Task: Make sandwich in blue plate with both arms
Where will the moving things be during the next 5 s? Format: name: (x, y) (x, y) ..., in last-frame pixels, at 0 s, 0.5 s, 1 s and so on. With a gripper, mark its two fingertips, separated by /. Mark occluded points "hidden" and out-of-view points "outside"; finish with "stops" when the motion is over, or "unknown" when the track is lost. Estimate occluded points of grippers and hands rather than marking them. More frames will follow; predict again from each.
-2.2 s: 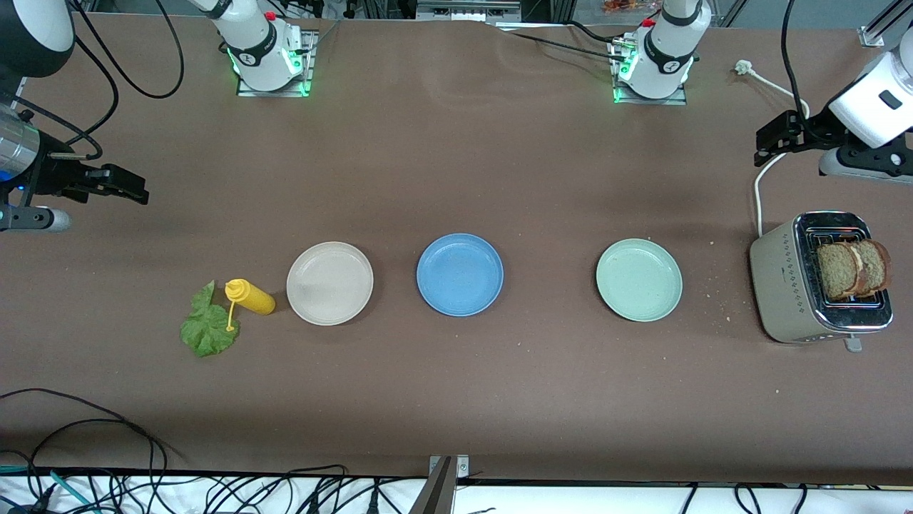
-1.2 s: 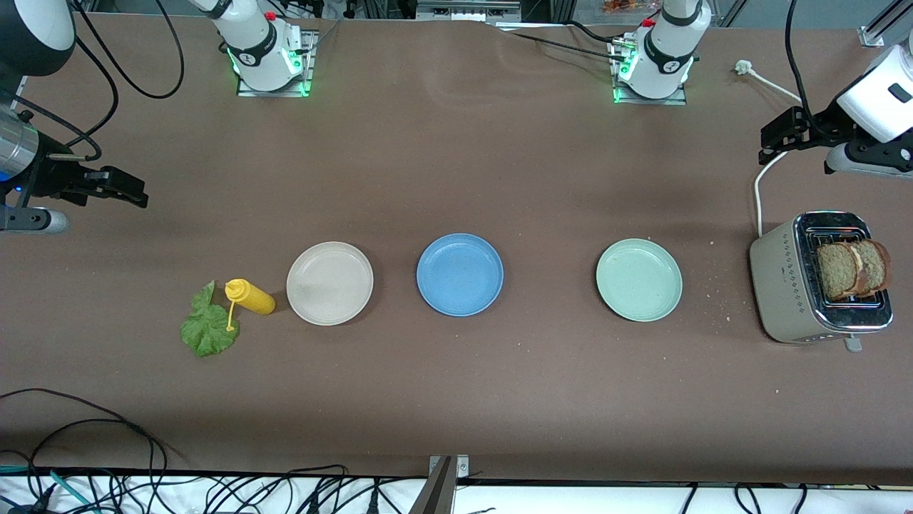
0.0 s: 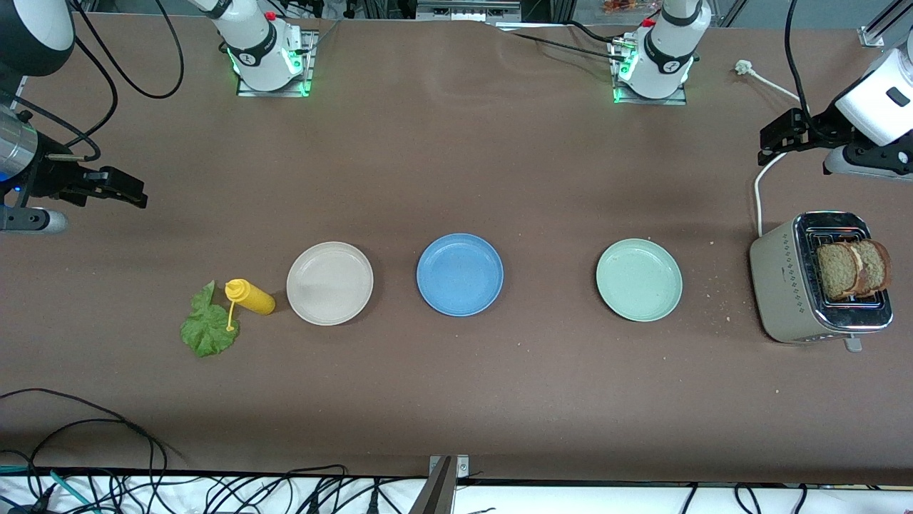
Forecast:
robot's left gripper: (762, 160)/(822, 168) (762, 160)/(822, 168) (761, 158)/(821, 167) (760, 151)/(819, 159) (758, 149)/(817, 158) (756, 150)/(814, 159) (754, 150)/(813, 159) (757, 155)/(815, 163) (803, 180)/(858, 179) (838, 224)/(888, 222) (824, 247)/(866, 246)

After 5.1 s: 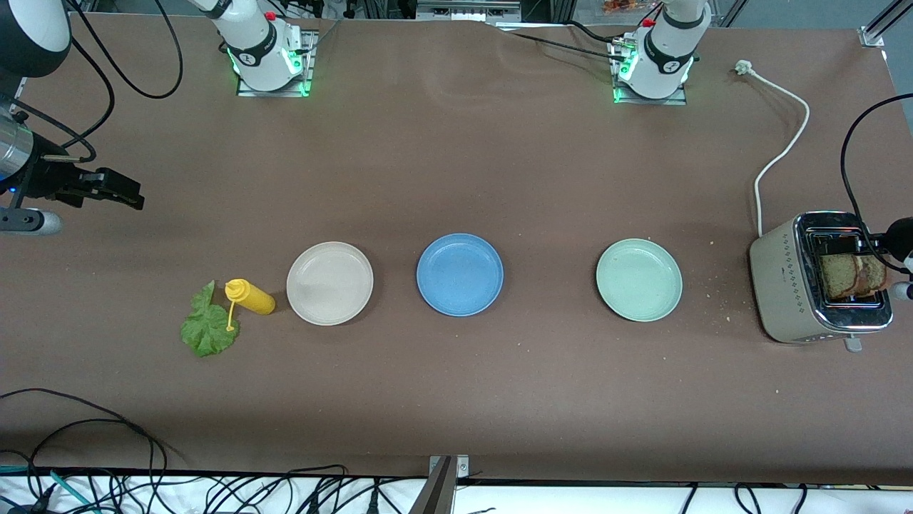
bread slice: (837, 276) (837, 273) (839, 272) (835, 263) (787, 246) (662, 229) (553, 246) (484, 272) (469, 275) stops
robot's left gripper: (821, 250)/(862, 249) (825, 257)/(864, 257) (835, 262)/(843, 263) (854, 254)/(860, 255) (812, 223)/(817, 225) (679, 216)/(683, 219) (565, 231)/(568, 234) (486, 266)/(489, 268) (482, 266)/(484, 267) (481, 257)/(486, 259) (490, 261)/(513, 271)

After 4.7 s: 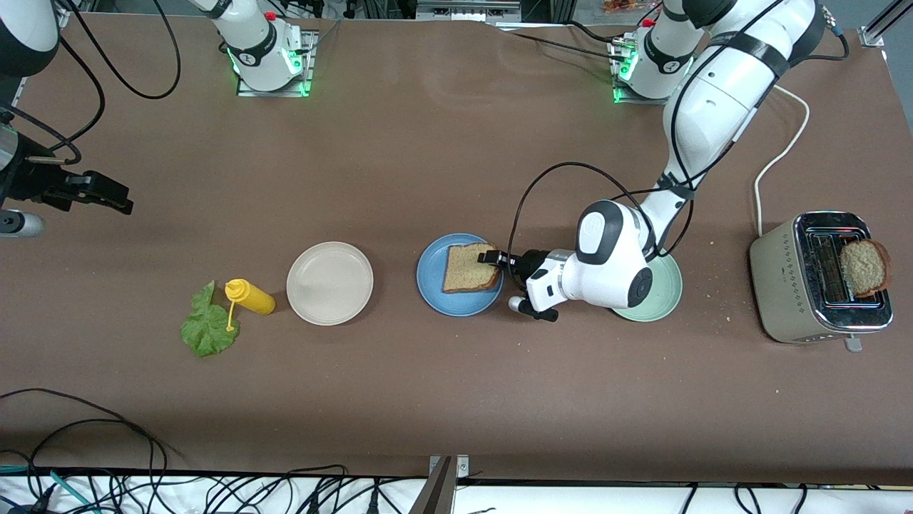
robot's left gripper: (479, 256)/(491, 261) (506, 264)/(533, 279) (576, 269)/(609, 288) (679, 225)/(724, 247) (737, 187)/(795, 203) (738, 166)/(796, 180) stops
robot's right gripper: (71, 206)/(127, 209) (68, 206)/(124, 211) (67, 206)/(123, 211) (75, 209)/(129, 213) (109, 225)/(160, 227) (130, 270)/(177, 266) (161, 304)/(201, 300) (179, 322)/(217, 316) (181, 323)/(218, 317) (194, 324)/(210, 320) (201, 317)/(203, 316)

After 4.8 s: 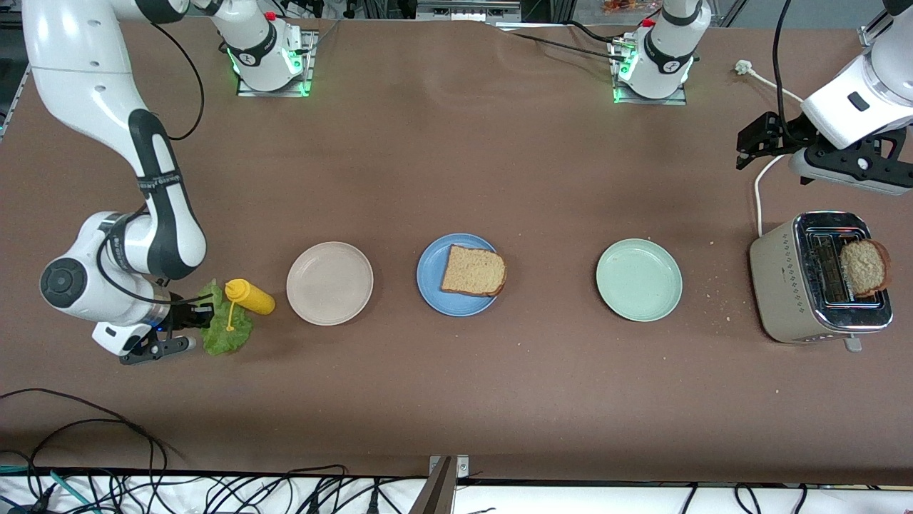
green lettuce leaf: (225, 321) (210, 301) (194, 269) (262, 261) (330, 252) (402, 263) (458, 271) (473, 273) (470, 279) (460, 287) (458, 288)
robot's right gripper: (203, 324)/(205, 324) (194, 305)/(196, 305) (169, 269)/(170, 268) (201, 244)/(203, 243) (310, 251)/(312, 251) (393, 276)/(394, 276) (452, 271)/(453, 272) (465, 273)/(466, 274) (460, 276)/(462, 277) (439, 282)/(464, 292) (429, 282)/(467, 294)

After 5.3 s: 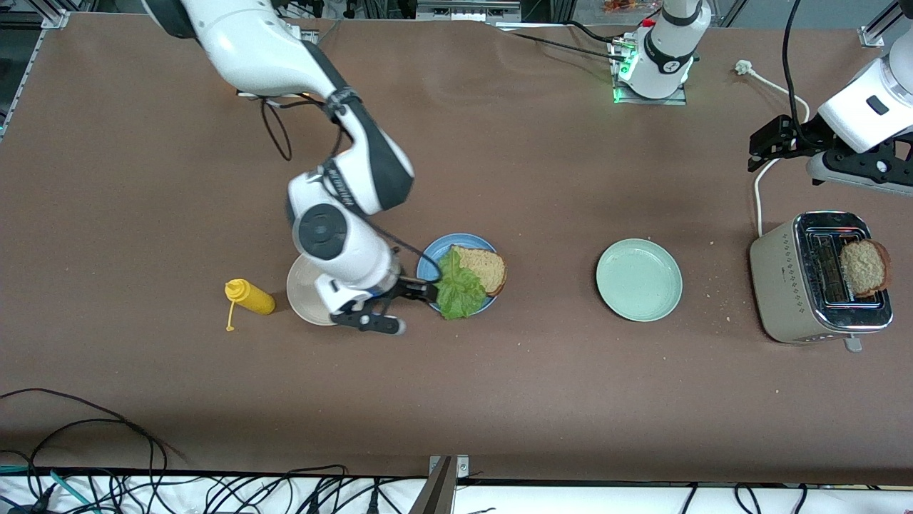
yellow mustard bottle: (250, 297) (250, 297) hidden (250, 297) (250, 297) (250, 297) (250, 297) (251, 300) (254, 307) (284, 304) (314, 301)
robot's right gripper: (386, 292)/(427, 300) (310, 296)/(351, 281) (237, 293)/(271, 263) (191, 292)/(209, 252) (196, 294)/(200, 252) (224, 304)/(224, 265) (243, 317)/(244, 279) (263, 324)/(265, 288) (271, 317)/(272, 301) (260, 317)/(263, 300) (283, 302)/(286, 292)

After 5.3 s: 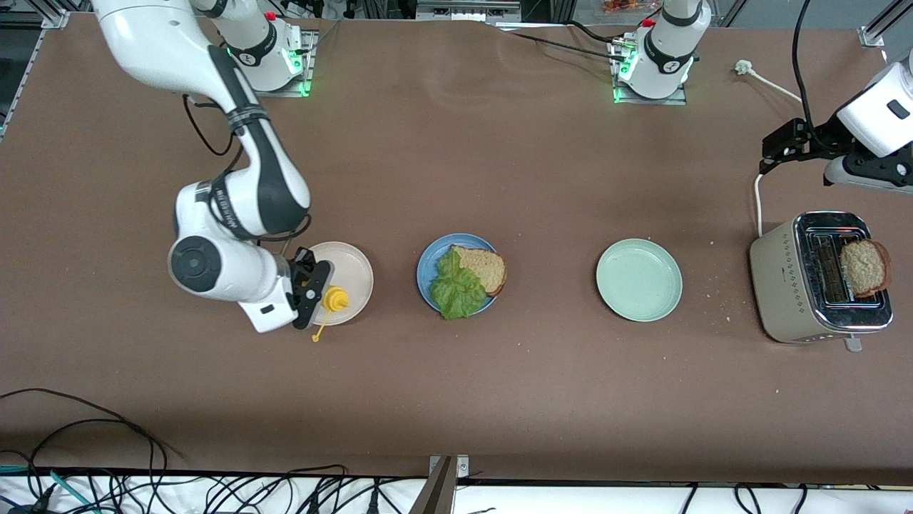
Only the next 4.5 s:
yellow mustard bottle: (334, 298) (349, 275) (363, 251) (385, 244) (389, 245) (390, 246) (388, 247) (366, 257) (339, 270) (311, 283)
robot's right gripper: (308, 292)/(312, 282) (326, 273)/(331, 263) (344, 252)/(349, 243) (359, 242)/(363, 235) (363, 242)/(367, 235) (362, 243)/(367, 236) (361, 244)/(366, 237) (355, 250)/(360, 242) (331, 253)/(338, 244) (282, 269)/(286, 258)

